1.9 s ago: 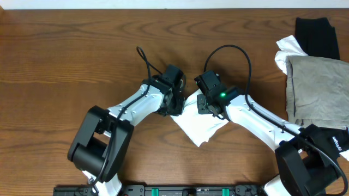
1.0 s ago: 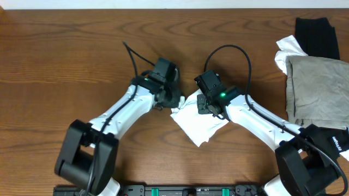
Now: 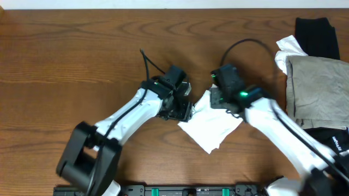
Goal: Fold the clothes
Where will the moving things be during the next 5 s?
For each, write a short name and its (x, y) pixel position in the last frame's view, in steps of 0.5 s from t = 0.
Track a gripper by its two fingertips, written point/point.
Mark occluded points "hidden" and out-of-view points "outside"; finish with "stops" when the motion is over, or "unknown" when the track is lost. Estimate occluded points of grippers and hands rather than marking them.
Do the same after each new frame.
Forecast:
white folded garment: (211, 119) (211, 119) (211, 119) (211, 119) (210, 118) (192, 102) (174, 85) (160, 74) (148, 67) (145, 68) (141, 82)
robot's left gripper: (179, 114)/(193, 118) (180, 109)/(196, 119) (185, 105)/(199, 119) (186, 104)/(201, 118) (195, 113)/(205, 123) (201, 121)/(202, 122) (175, 89)/(176, 90) (152, 69)/(153, 69) (145, 63)/(146, 63) (143, 69)/(143, 68) (137, 99)/(154, 85)
robot's right gripper: (219, 97)/(221, 97) (230, 113)/(233, 113) (223, 113)/(225, 112) (221, 112)/(223, 112) (220, 109)/(222, 109) (222, 108)/(223, 108) (249, 84)/(251, 84) (252, 88)/(254, 89) stops

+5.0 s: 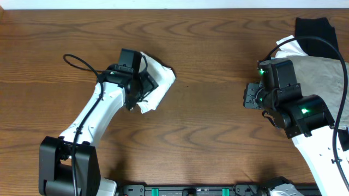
white folded garment: (141, 82) (141, 82) (140, 82) (140, 82) (133, 82) (119, 81) (116, 81) (116, 81) (105, 84) (96, 86) (95, 86)
robot's left gripper: (137, 99)/(154, 85) (152, 89)/(161, 85) (183, 82)/(183, 82) (176, 84)/(177, 84) (146, 95)/(146, 94) (151, 92)/(151, 92) (171, 71)/(171, 71) (159, 73)/(159, 72) (132, 92)/(132, 92) (122, 97)/(122, 96) (121, 99)/(121, 99)

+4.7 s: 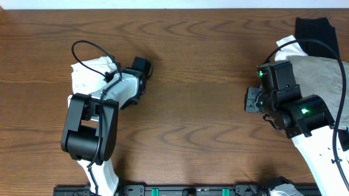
robot's left gripper: (121, 99)/(121, 99) (122, 98)/(124, 97) (136, 89)/(162, 84) (125, 97)/(154, 92) (111, 106)/(145, 106) (107, 110)/(141, 108) stops
robot's right gripper: (253, 96)/(255, 96) (253, 96)/(255, 96) (240, 88)/(269, 91) (235, 75)/(262, 75) (269, 97)/(299, 98) (283, 128)/(322, 130) (283, 135)/(321, 137) (300, 154)/(338, 160) (301, 165)/(339, 174) (302, 165)/(340, 176) (316, 146)/outside

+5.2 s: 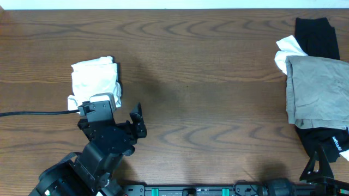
robot's left gripper: (105, 109)/(139, 106) (105, 109)/(139, 106) (105, 109)/(139, 106) (105, 109)/(139, 106) (105, 109)/(139, 106) (105, 109)/(139, 106) (105, 109)/(139, 106) (105, 109)/(139, 106) (104, 111)/(138, 108) (103, 113)/(137, 111) (100, 115)/(135, 113)
robot's right gripper: (318, 145)/outside (306, 121)/(346, 130) (282, 105)/(322, 106) (259, 101)/(295, 94) (251, 102)/(284, 96) (247, 115)/(275, 109) (246, 116)/(275, 110) (249, 114)/(278, 109) (255, 111)/(287, 107) stops

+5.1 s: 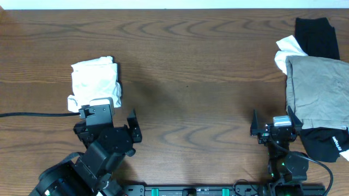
robot's left gripper: (99, 115)/(134, 113) (88, 113)/(122, 106) (93, 112)/(126, 113) (91, 123)/(123, 123) (93, 122)/(123, 123) (97, 116)/(126, 117) (98, 109)/(127, 111) stops

